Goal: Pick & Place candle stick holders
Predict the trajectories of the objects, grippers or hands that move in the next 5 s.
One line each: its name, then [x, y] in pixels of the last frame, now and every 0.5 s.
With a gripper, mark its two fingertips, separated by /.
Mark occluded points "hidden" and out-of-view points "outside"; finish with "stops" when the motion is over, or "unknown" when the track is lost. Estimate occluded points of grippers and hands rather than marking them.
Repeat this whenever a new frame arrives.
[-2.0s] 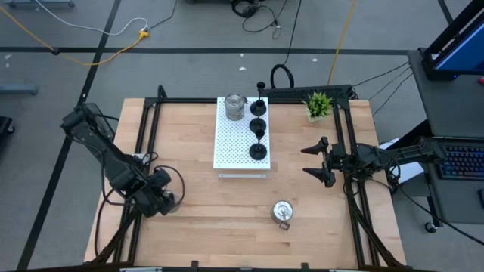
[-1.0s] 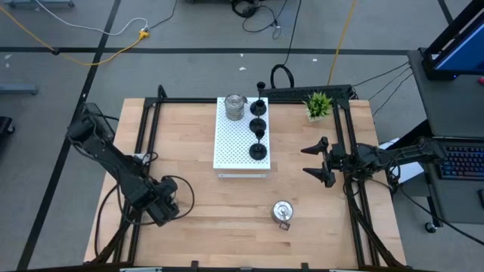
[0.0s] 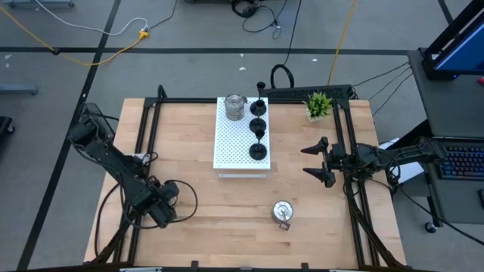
robot's left gripper: [159, 190]/[168, 208] [162, 188]/[169, 206] [165, 187]/[166, 207] [168, 184]/[168, 204] [168, 184]/[168, 204] [168, 184]/[168, 204] [168, 184]/[168, 204] [168, 185]/[168, 204] [168, 185]/[168, 203] [170, 184]/[170, 202] [175, 181]/[175, 199]

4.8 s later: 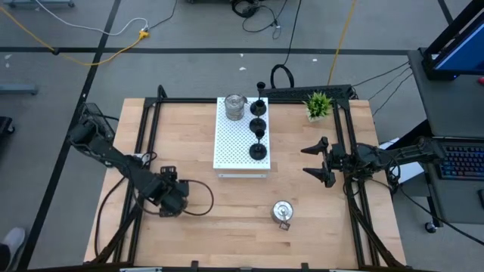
silver lantern candle holder: hidden hidden hidden [201, 154] [215, 141] [230, 128] [233, 127] [231, 130] [228, 133] stops
robot's left gripper: [174, 182]/[174, 200] [179, 180]/[178, 199] [186, 170]/[188, 189] [193, 150]/[200, 168] [210, 130]/[219, 148] [225, 118]/[233, 135] [231, 117]/[237, 134] [232, 118]/[238, 135] [232, 116]/[239, 133] [231, 116]/[237, 132] [220, 107]/[228, 124]

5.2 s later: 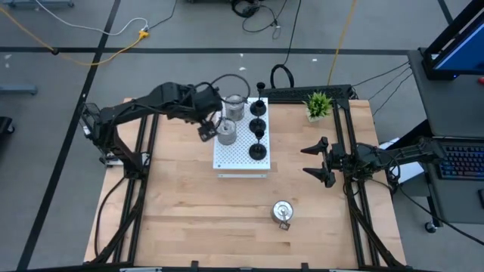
robot's left gripper: [203, 110]/[211, 123] [207, 125]/[208, 128] [215, 129]/[216, 130] [221, 129]/[221, 130] [209, 131]/[209, 132] [200, 146]/[202, 150] [201, 165]/[202, 168] [216, 171]/[217, 174] [215, 173]/[216, 175] [208, 171]/[209, 174] [201, 171]/[201, 174]
robot's right gripper: [303, 168]/[301, 151] [303, 168]/[301, 151] [303, 168]/[301, 151] [303, 168]/[301, 151] [303, 168]/[301, 151] [304, 167]/[301, 152] [309, 162]/[303, 148] [309, 162]/[304, 147] [309, 160]/[304, 145] [307, 161]/[302, 146] [312, 158]/[306, 142]

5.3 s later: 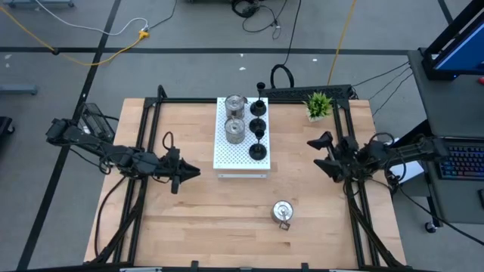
robot's right gripper: [313, 159]/[307, 143] [305, 184]/[295, 166] [302, 201]/[296, 183] [297, 207]/[295, 189] [296, 207]/[293, 188] [291, 200]/[291, 182] [289, 197]/[291, 179] [291, 203]/[292, 186] [291, 215]/[289, 195] [284, 224]/[282, 203] [281, 222]/[281, 201]

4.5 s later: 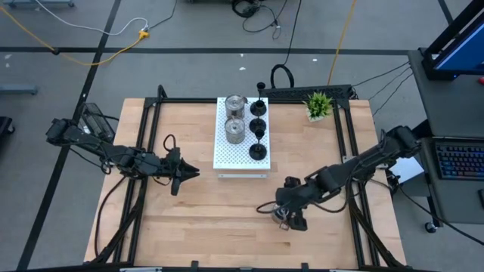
robot's right gripper: [284, 224]/[282, 203] [281, 222]/[281, 201] [282, 223]/[282, 202] [283, 224]/[282, 203] [281, 224]/[281, 204] [277, 225]/[277, 205] [278, 227]/[279, 207] [280, 225]/[279, 205] [278, 223]/[277, 204] [277, 222]/[276, 203] [273, 218]/[272, 198]

